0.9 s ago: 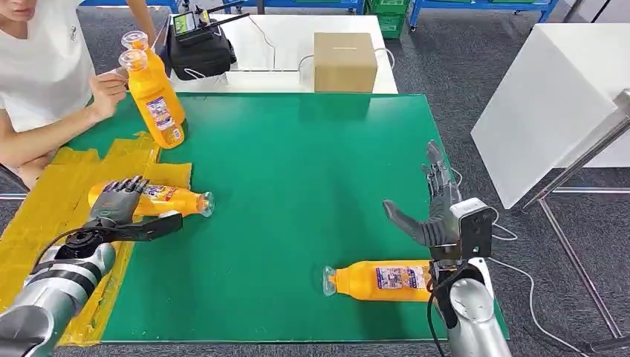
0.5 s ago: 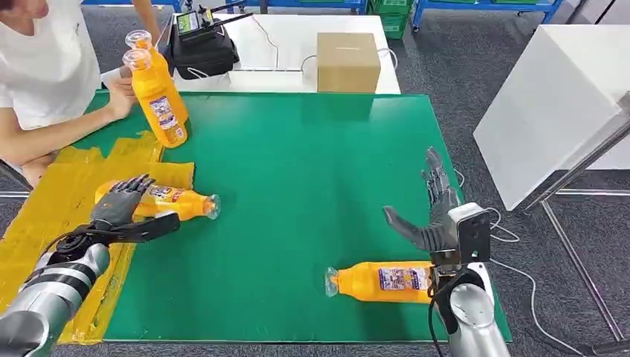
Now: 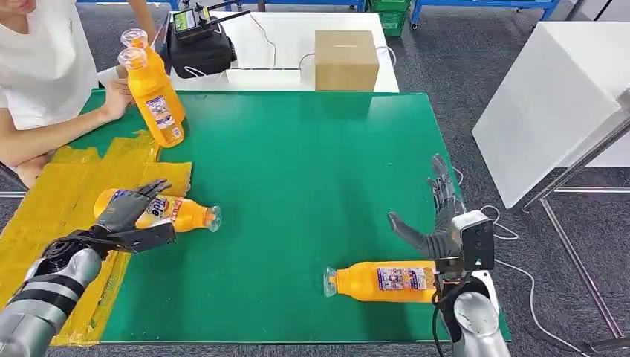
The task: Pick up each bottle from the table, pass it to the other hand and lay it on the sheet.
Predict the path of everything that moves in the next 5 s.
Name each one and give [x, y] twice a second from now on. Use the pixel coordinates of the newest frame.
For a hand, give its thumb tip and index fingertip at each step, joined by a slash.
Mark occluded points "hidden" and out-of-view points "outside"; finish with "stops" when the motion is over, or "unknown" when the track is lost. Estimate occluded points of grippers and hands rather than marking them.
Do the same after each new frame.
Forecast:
orange juice bottle: [155, 211] [156, 212] [89, 181] [106, 123] [128, 64] [127, 67] [127, 69] [129, 65] stops
orange juice bottle: [396, 281] [396, 281] [396, 281] [396, 281] [396, 281] [388, 261] [384, 248] [392, 233] [413, 156] [375, 168] [328, 196]
left robot hand: [169, 226]/[170, 183] [173, 268]/[188, 185] [222, 271]/[215, 184] [236, 273]/[228, 184] [248, 274]/[241, 184] [255, 268]/[250, 176] [261, 264]/[257, 172] [265, 268]/[260, 177] [272, 265]/[275, 177] [274, 243]/[273, 166] [275, 219]/[267, 155]
right robot hand: [389, 214]/[437, 155] [372, 241]/[400, 160] [422, 297]/[405, 216] [420, 302]/[407, 232] [413, 303]/[408, 246] [396, 285]/[394, 237] [387, 272]/[385, 230] [392, 255]/[396, 216] [406, 194]/[434, 154] [369, 203]/[397, 164] [325, 226]/[345, 186]
human hand: [125, 80]/[133, 89] [136, 174]/[117, 195] [90, 149]/[80, 168] [107, 119]/[108, 134] [129, 90]/[140, 101] [110, 84]/[119, 94] [108, 80]/[117, 90] [122, 78]/[133, 88] [120, 75]/[132, 86] stops

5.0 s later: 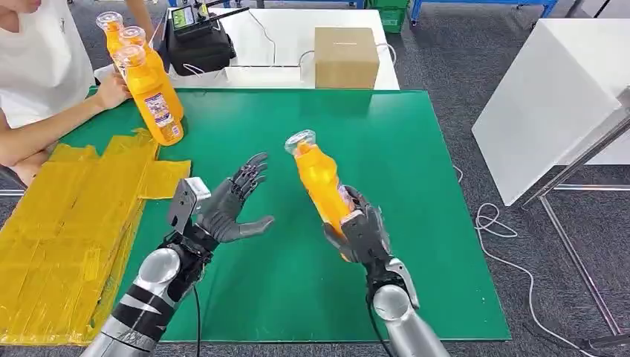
orange juice bottle: [328, 196] [317, 193] [305, 191] [284, 192] [261, 198] [247, 203] [224, 195] [188, 179] [152, 164] [119, 174] [120, 209]
left robot hand: [275, 219]/[267, 155] [272, 215]/[265, 153] [271, 212]/[263, 152] [271, 212]/[262, 152] [267, 214]/[266, 152] [261, 215]/[268, 159] [237, 209]/[243, 158] [203, 198]/[203, 148] [168, 187]/[162, 138] [157, 193]/[156, 154] [157, 220]/[152, 188]
right robot hand: [325, 226]/[345, 186] [315, 225]/[336, 185] [304, 225]/[325, 183] [288, 228]/[304, 182] [269, 234]/[283, 186] [257, 240]/[269, 190] [270, 238]/[292, 182] [298, 232]/[335, 168] [325, 226]/[379, 153] [375, 226]/[435, 147] [384, 220]/[445, 139]

